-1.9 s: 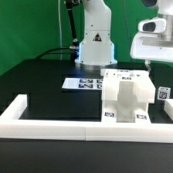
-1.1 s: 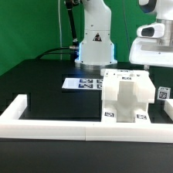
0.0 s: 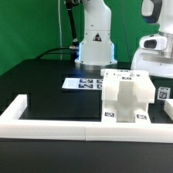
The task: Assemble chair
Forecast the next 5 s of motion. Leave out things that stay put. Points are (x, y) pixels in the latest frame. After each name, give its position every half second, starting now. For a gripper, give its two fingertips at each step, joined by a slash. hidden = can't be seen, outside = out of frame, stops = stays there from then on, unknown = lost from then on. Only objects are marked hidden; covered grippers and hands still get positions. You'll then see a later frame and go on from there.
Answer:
white cube nut with tags: (164, 94) (164, 94) (163, 93) (163, 85) (158, 70) (156, 61) (155, 59) (153, 56) (150, 59) (148, 60) (146, 62)
gripper: (153, 89)/outside (153, 92)/outside (159, 94)/(169, 95) (158, 91)/(168, 92) (155, 71)/(165, 72) (151, 61)/(162, 61) (150, 60)/(161, 60) (147, 57)/(159, 57) (144, 60)/(156, 61) (141, 62)/(154, 62) (139, 64)/(152, 64)

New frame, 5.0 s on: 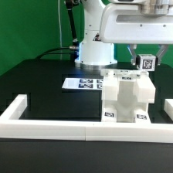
white cube nut with tags: (146, 62) (145, 66) (145, 68) (145, 70) (145, 70) (145, 70) (145, 70) (144, 70) (144, 70) (145, 70) (146, 70)
gripper: (139, 64)/(152, 64) (138, 67)/(151, 67) (137, 70)/(150, 70) (138, 71)/(151, 72) (138, 71)/(151, 72) (138, 71)/(151, 72) (138, 71)/(151, 72) (138, 70)/(151, 73) (140, 70)/(151, 73) (142, 70)/(150, 73) (139, 68)/(155, 75)

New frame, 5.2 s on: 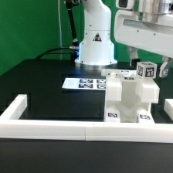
gripper: (137, 67)/(159, 75) (134, 68)/(163, 73) (133, 70)/(163, 72) (132, 71)/(160, 71) (140, 71)/(153, 71) (140, 70)/(153, 71) (140, 70)/(153, 72) (142, 69)/(153, 73) (144, 69)/(152, 73) (144, 68)/(154, 74) (139, 67)/(159, 75)

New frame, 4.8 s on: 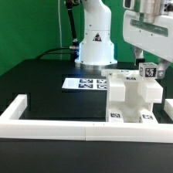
gripper: (141, 67)/(157, 76) (136, 68)/(162, 74) (135, 68)/(165, 72) (136, 70)/(162, 71) (142, 70)/(155, 71) (142, 70)/(156, 71) (143, 69)/(156, 72) (144, 69)/(155, 72) (147, 69)/(155, 73) (144, 68)/(160, 75) (140, 69)/(165, 75)

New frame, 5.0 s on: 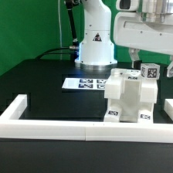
white cube nut with tags: (150, 71) (150, 71) (150, 71) (150, 71) (151, 71) (151, 71) (151, 71) (151, 71) (152, 71) (154, 72) (156, 72)
white chair assembly: (131, 96) (131, 96) (131, 96) (131, 96) (131, 96) (131, 96) (132, 96) (133, 96) (135, 96) (137, 96) (138, 96)
gripper: (140, 69)/(165, 75) (137, 70)/(168, 73) (136, 72)/(166, 73) (139, 73)/(161, 73) (144, 73)/(156, 73) (144, 73)/(157, 74) (145, 72)/(157, 75) (147, 72)/(157, 75) (149, 72)/(157, 75) (153, 72)/(158, 75) (151, 71)/(161, 77)

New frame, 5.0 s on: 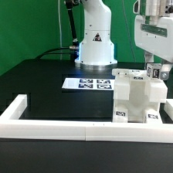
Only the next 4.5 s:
white chair assembly: (138, 96) (138, 96) (138, 96) (138, 96) (138, 96) (140, 96) (141, 96) (141, 96) stops
gripper: (151, 71)/(161, 77) (145, 71)/(168, 77) (144, 72)/(171, 76) (143, 73)/outside (142, 73)/(171, 74) (150, 74)/(164, 74) (151, 74)/(164, 74) (152, 73)/(164, 75) (153, 73)/(163, 75) (156, 73)/(163, 75)

